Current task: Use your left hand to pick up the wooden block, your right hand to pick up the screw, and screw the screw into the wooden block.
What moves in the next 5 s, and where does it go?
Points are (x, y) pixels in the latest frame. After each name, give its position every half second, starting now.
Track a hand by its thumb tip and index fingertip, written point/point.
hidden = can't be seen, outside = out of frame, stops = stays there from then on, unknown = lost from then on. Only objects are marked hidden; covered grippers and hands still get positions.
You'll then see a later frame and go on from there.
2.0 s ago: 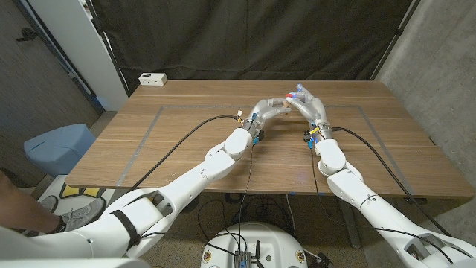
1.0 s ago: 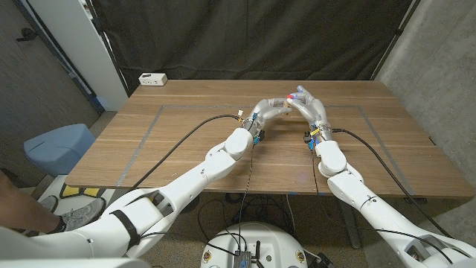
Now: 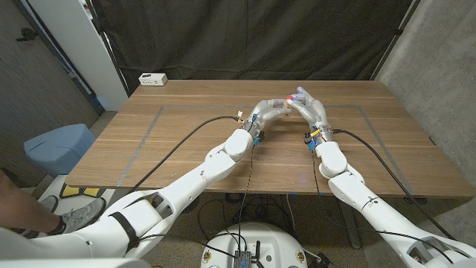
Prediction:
right robot hand: (289, 101)/(292, 97) (288, 101)/(292, 97) (288, 101)/(292, 97) (288, 101)/(292, 98) (288, 102)/(292, 96) (289, 101)/(292, 94) (288, 100)/(291, 92) (288, 98)/(291, 90) (288, 97)/(292, 87) stops

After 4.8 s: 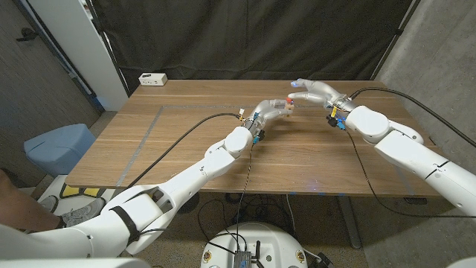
right robot hand: (289, 96)/(292, 84) (290, 97)/(293, 84) (291, 97)/(293, 84) (291, 98)/(293, 85) (291, 97)/(293, 85) (290, 98)/(292, 87) (289, 99)/(292, 90) (289, 101)/(293, 93) (290, 102)/(292, 96) (290, 103)/(291, 99) (289, 104)/(289, 101)

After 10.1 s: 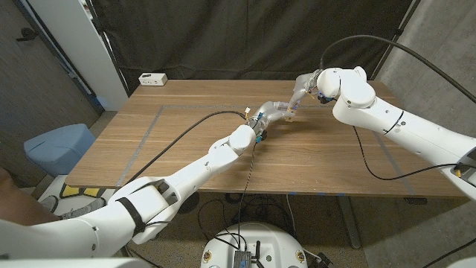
right robot hand: (290, 106)/(295, 104) (289, 106)/(296, 104) (288, 105)/(298, 104) (285, 106)/(299, 104) (281, 106)/(300, 103) (283, 106)/(300, 103) (286, 108)/(297, 100) (290, 109)/(295, 98) (292, 108)/(295, 95) (295, 106)/(296, 98) (296, 106)/(296, 100)

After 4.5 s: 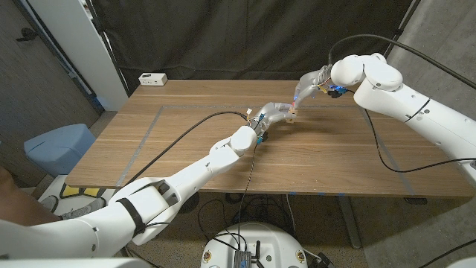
right robot hand: (295, 106)/(296, 98) (296, 106)/(296, 100) (297, 106)/(295, 102) (296, 106)/(296, 103) (295, 107)/(297, 104) (295, 108)/(298, 104) stops

